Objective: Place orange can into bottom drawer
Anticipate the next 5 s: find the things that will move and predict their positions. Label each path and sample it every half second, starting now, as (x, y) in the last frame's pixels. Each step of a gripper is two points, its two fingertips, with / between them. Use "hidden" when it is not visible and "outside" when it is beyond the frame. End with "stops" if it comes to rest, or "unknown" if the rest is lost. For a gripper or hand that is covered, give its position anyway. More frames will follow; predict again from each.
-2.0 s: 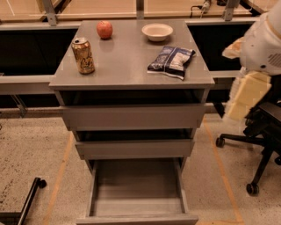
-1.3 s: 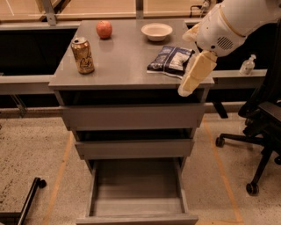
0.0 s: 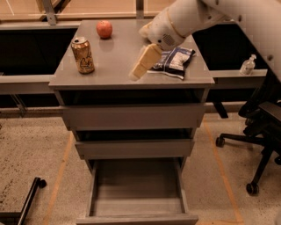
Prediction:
orange soda can: (83, 56) (83, 56) (83, 56) (83, 56) (83, 56) (80, 56) (77, 54) (77, 50) (77, 50) (76, 62) (75, 72)
robot gripper: (133, 79)/(133, 74) (110, 76)/(110, 71) (99, 76)/(100, 69) (91, 77)/(93, 66) (76, 76)/(81, 61) (69, 75)/(76, 54) (69, 69)/(75, 52) (71, 62)/(75, 50) (72, 63)/(76, 50) (72, 77)/(75, 62) (70, 88)/(74, 72)

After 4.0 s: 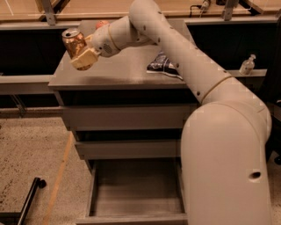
orange soda can: (77, 50) (76, 62) (75, 72) (73, 80) (70, 97) (69, 116) (72, 134) (76, 142) (85, 158) (89, 162) (94, 165)
robot gripper: (72, 63)/(76, 50) (72, 77)/(75, 62) (70, 88)/(74, 72) (69, 97)/(73, 80) (69, 115)/(71, 96) (71, 136)/(69, 114) (72, 153)/(71, 130) (77, 161)/(75, 139) (85, 176)/(83, 155) (89, 179)/(88, 158) (92, 181)/(92, 161)

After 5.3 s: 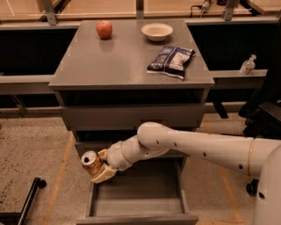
orange soda can: (95, 165) (99, 167) (103, 169) (106, 172) (109, 176) (113, 179) (121, 181) (121, 182) (122, 185) (126, 188) (128, 189)
robot gripper: (93, 181)/(93, 161) (96, 181)/(97, 163) (98, 182)/(100, 165) (101, 184)/(103, 167) (105, 188)/(106, 172) (110, 191)/(111, 175) (117, 192)/(119, 177) (117, 193)/(118, 178) (119, 196)/(120, 181) (122, 199)/(124, 184) (124, 200)/(126, 185)

